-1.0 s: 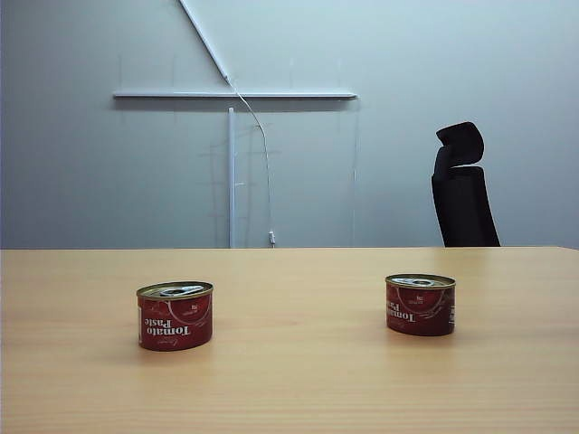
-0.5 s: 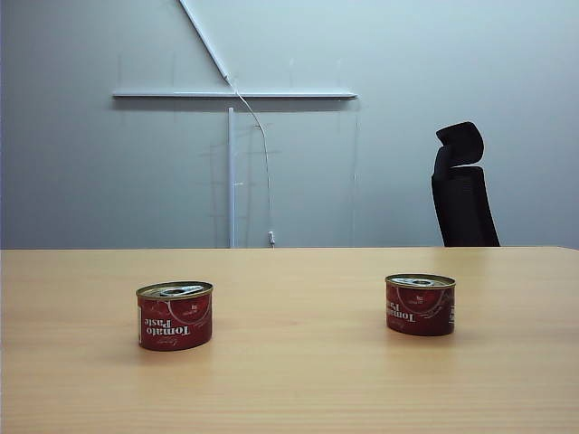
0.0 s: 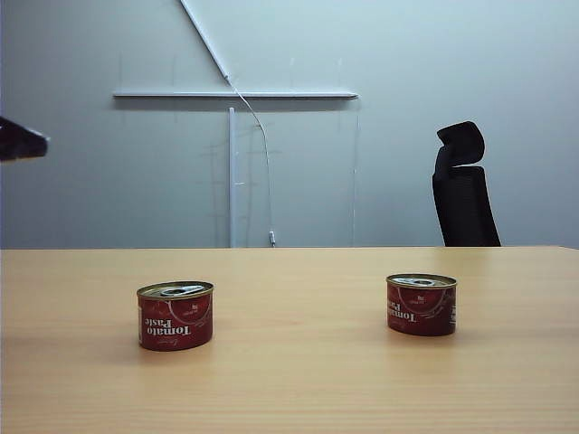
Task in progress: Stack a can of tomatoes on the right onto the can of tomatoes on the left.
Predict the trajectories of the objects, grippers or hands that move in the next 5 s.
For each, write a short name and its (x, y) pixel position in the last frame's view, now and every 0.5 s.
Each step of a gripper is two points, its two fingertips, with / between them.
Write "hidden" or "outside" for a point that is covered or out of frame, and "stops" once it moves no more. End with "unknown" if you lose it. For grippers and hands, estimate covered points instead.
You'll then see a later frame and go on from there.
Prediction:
red tomato paste can: (421, 305) (421, 305) (421, 304) (398, 287) (233, 185) (182, 227) (183, 248) (181, 262) (179, 264) stops
robot's left gripper: (42, 146)/(42, 146) (53, 174)/(53, 174) (53, 174)/(53, 174) (53, 174)/(53, 174) (3, 182)/(3, 182) outside outside outside outside outside outside
robot's right gripper: outside (476, 159)/(542, 180) (399, 294)/(456, 281) (379, 302)/(416, 300) (201, 179)/(243, 193) (145, 229)/(193, 237) (146, 251)/(194, 254) (142, 270)/(191, 268) (137, 274)/(198, 269) (114, 204)/(195, 212) outside

